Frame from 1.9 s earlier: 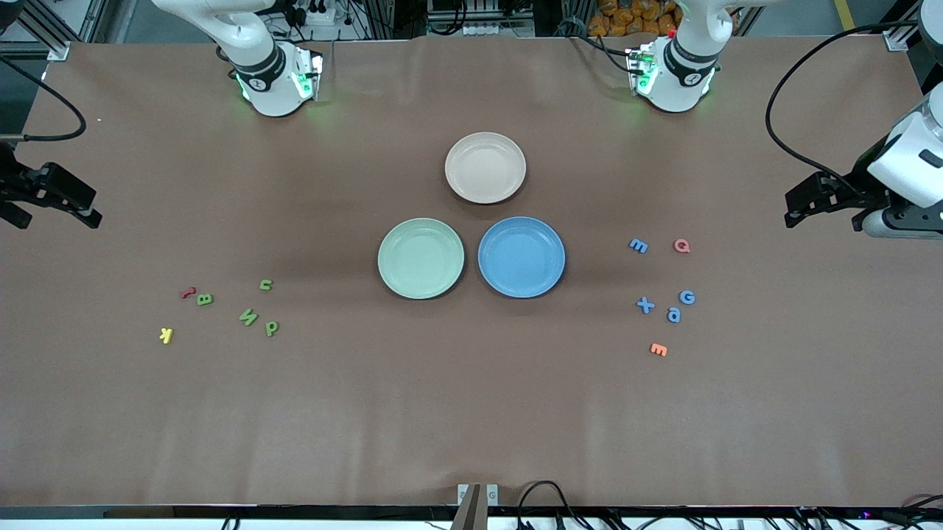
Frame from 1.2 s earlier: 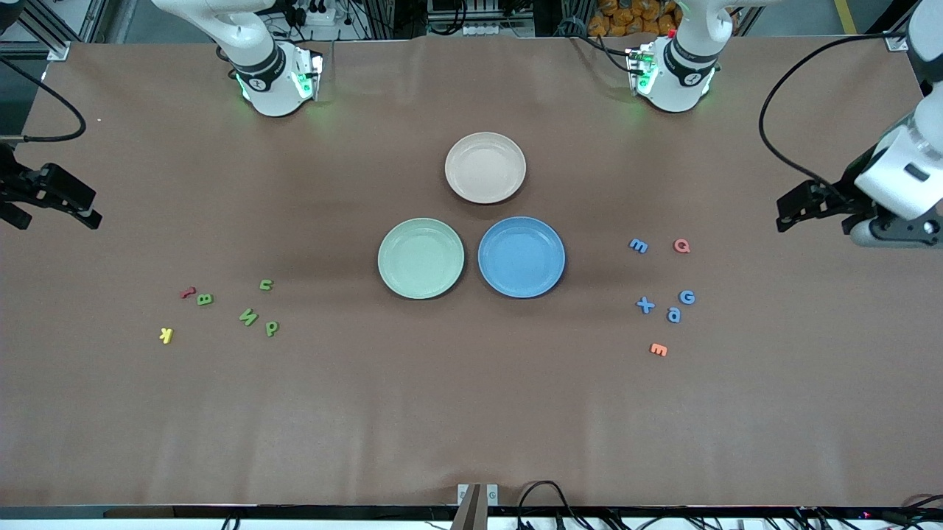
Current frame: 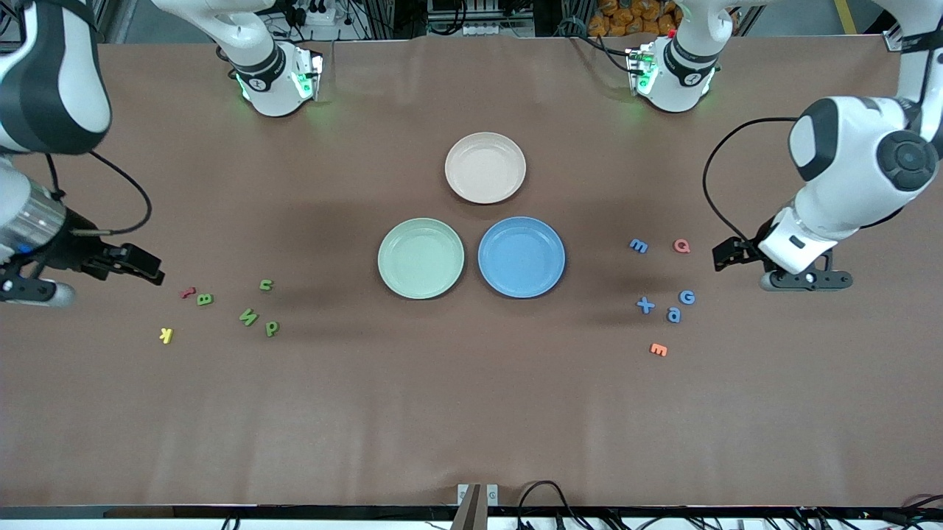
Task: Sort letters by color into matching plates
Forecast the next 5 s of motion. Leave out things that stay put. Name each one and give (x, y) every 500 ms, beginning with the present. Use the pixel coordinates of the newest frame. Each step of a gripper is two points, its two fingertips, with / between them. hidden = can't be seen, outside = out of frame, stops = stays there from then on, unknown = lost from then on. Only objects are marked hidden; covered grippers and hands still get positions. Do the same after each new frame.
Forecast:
robot's left gripper: (718, 268)/(763, 268) (685, 270)/(727, 278) (679, 279)/(717, 293) (670, 298)/(708, 312) (652, 307)/(690, 316) (659, 309)/(697, 317) (666, 316)/(705, 323) (667, 314)/(706, 320) (665, 313)/(703, 320) (665, 314)/(703, 320) (676, 318)/(688, 320)
robot's right gripper: (110, 275)/(160, 280) (168, 288)/(210, 293) (196, 296)/(235, 302) (214, 292)/(251, 298) (231, 290)/(265, 296) (242, 285)/(276, 290) (245, 282)/(277, 287) (255, 284)/(275, 286) (261, 284)/(271, 286) (265, 284)/(275, 285) (277, 286)/(288, 287)

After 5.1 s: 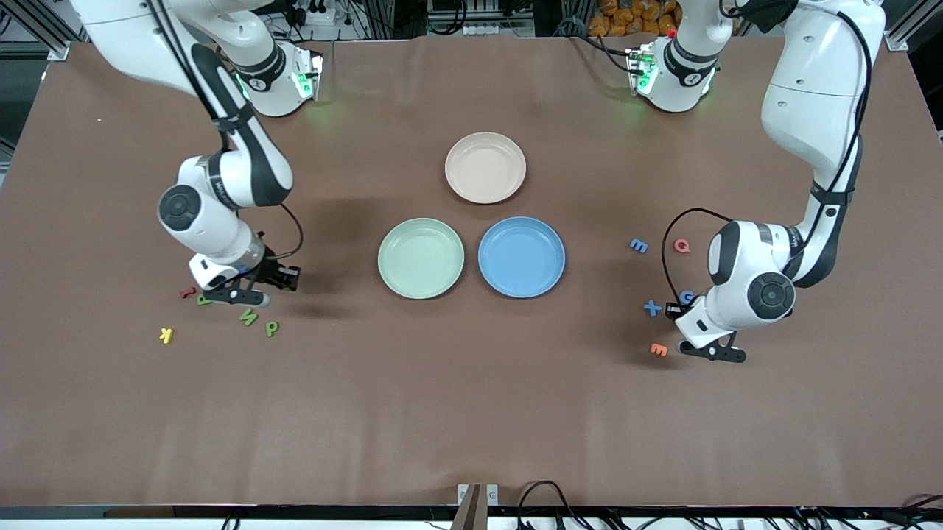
small green letter u: hidden (365, 256) (385, 251) (404, 251) (396, 261) stops
robot's left gripper: (676, 318)/(688, 320) (676, 322)/(687, 323) (612, 305)/(624, 304) (566, 286)/(577, 284) (532, 267)/(543, 265) (518, 264)/(543, 259) (553, 286)/(592, 279) (616, 296)/(656, 291) (661, 292)/(702, 292) (670, 282)/(710, 285) (676, 288)/(715, 295)
robot's right gripper: (285, 285)/(296, 286) (341, 268)/(352, 269) (383, 252)/(394, 254) (392, 251)/(412, 255) (369, 257)/(406, 264) (316, 286)/(354, 290) (273, 303)/(313, 299) (248, 319)/(289, 316) (245, 333)/(285, 329) (250, 335)/(289, 330) (259, 336)/(283, 333)

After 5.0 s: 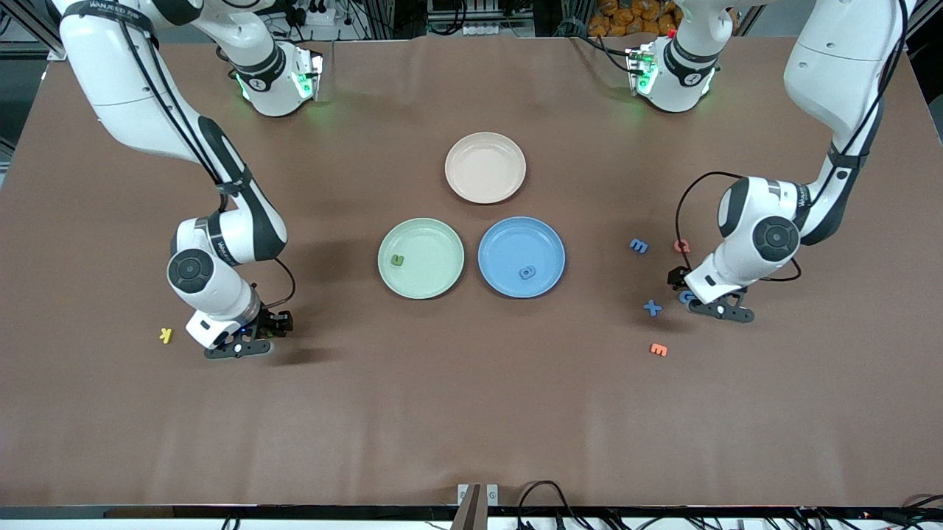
green letter P: (271, 328) (271, 328) (271, 328) (271, 328) hidden hidden hidden hidden hidden (413, 266) (413, 266)
blue capital letter G: (687, 297) (687, 297) (687, 297) (687, 297) (687, 297) hidden hidden hidden hidden hidden (536, 261)
robot's left gripper: (676, 287)/(714, 295) (677, 296)/(715, 304) (673, 297)/(711, 305) (677, 299)/(705, 305) (686, 300)/(701, 303) (680, 302)/(695, 305) (640, 300)/(655, 301) (593, 288)/(608, 287) (553, 273)/(568, 271) (529, 261)/(546, 259) (543, 278)/(581, 272)
robot's right gripper: (259, 336)/(283, 333) (257, 335)/(281, 332) (257, 334)/(275, 331) (258, 333)/(269, 331) (263, 330)/(274, 328) (309, 313)/(321, 311) (375, 284)/(387, 283) (400, 268)/(411, 266) (395, 266)/(420, 263) (357, 282)/(396, 282) (287, 309)/(326, 318)

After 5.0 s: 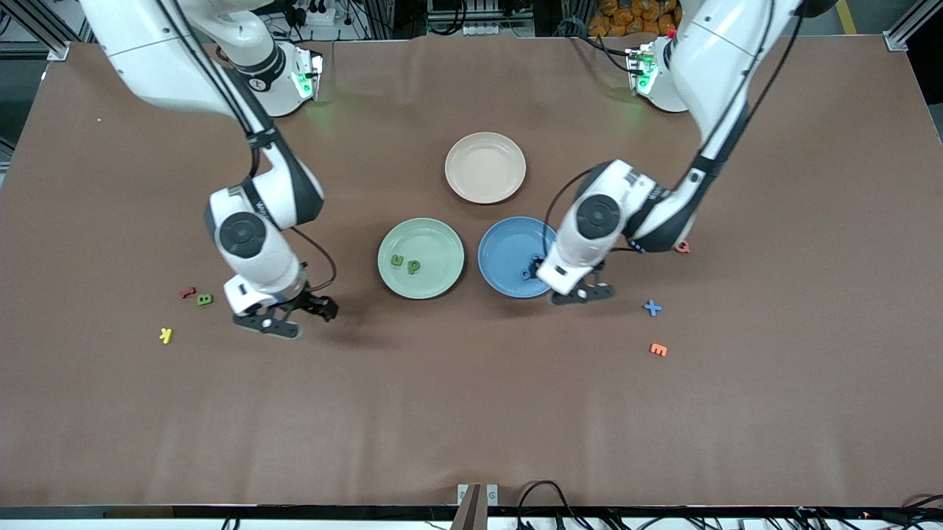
robot's left gripper: (542, 277)/(580, 272) (603, 302)/(642, 297) (637, 310)/(676, 306) (644, 306)/(681, 297) (645, 310)/(674, 288) (642, 314)/(670, 290) (641, 321)/(666, 296) (641, 321)/(664, 297) (647, 315)/(655, 306) (646, 316)/(654, 308) (608, 312)/(617, 305)
robot's right gripper: (288, 309)/(326, 318) (235, 312)/(265, 332) (221, 309)/(248, 331) (231, 309)/(257, 331) (235, 312)/(259, 331) (245, 320)/(254, 328) (246, 322)/(256, 329) (283, 317)/(296, 321) (345, 295)/(359, 296) (390, 271)/(403, 271) (386, 269)/(413, 268)

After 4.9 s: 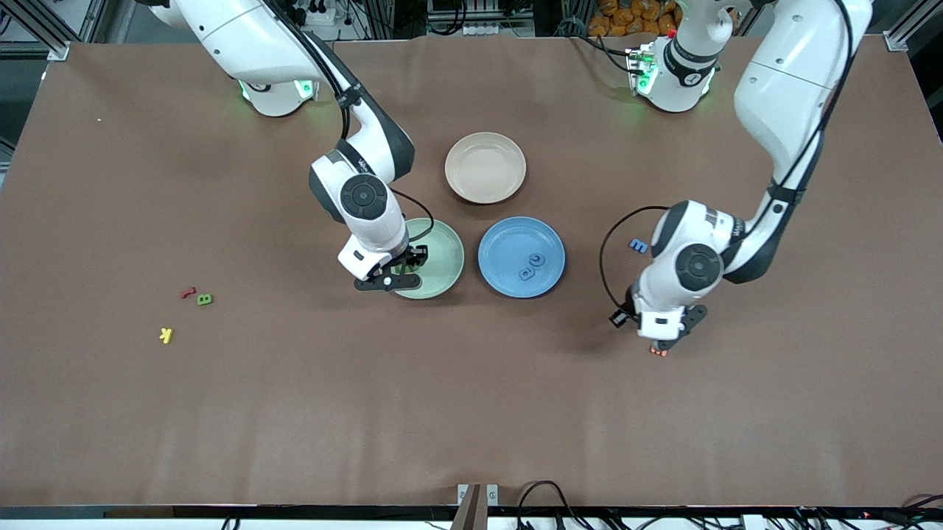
robot's left gripper: (618, 316)/(627, 308) (554, 288)/(564, 283) (531, 269)/(542, 264) (512, 256)/(531, 248) (552, 279)/(585, 258) (622, 307)/(654, 282) (637, 299)/(669, 274) (640, 280)/(664, 252) (639, 268)/(654, 236) (637, 263)/(649, 231) (633, 265)/(644, 233)
robot's right gripper: (390, 269)/(411, 267) (371, 275)/(411, 273) (311, 305)/(351, 304) (254, 325)/(296, 315) (207, 329)/(250, 321) (171, 322)/(213, 318) (182, 318)/(222, 314) (182, 312)/(221, 308) stops

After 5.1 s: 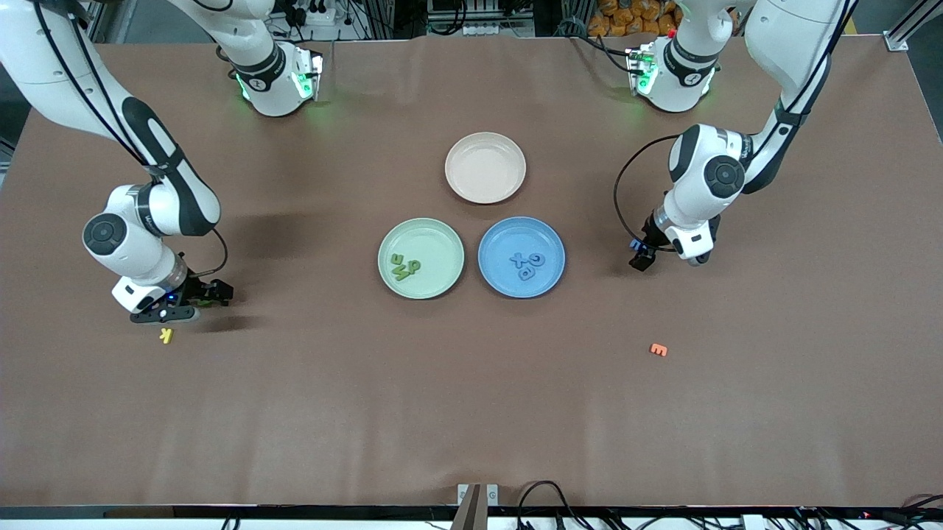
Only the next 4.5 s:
blue letter E: (638, 246) (638, 246) (638, 246) (638, 249) (639, 255) (635, 262) (609, 270) (583, 270) (557, 262) (531, 254)
robot's left gripper: (634, 264)/(644, 233) (635, 265)/(646, 234) (630, 264)/(641, 234) (631, 264)/(639, 241) (633, 260)/(637, 250) (638, 272)/(641, 263) (611, 281)/(616, 272) (579, 275)/(584, 266) (556, 267)/(561, 258) (523, 255)/(528, 246)
robot's right gripper: (188, 306)/(226, 303) (190, 305)/(227, 301) (188, 304)/(225, 301) (188, 304)/(223, 301) (190, 305)/(217, 303) (191, 304)/(216, 302) (191, 302)/(215, 301) (194, 301)/(208, 301) (194, 301)/(208, 300) (213, 308)/(227, 306)

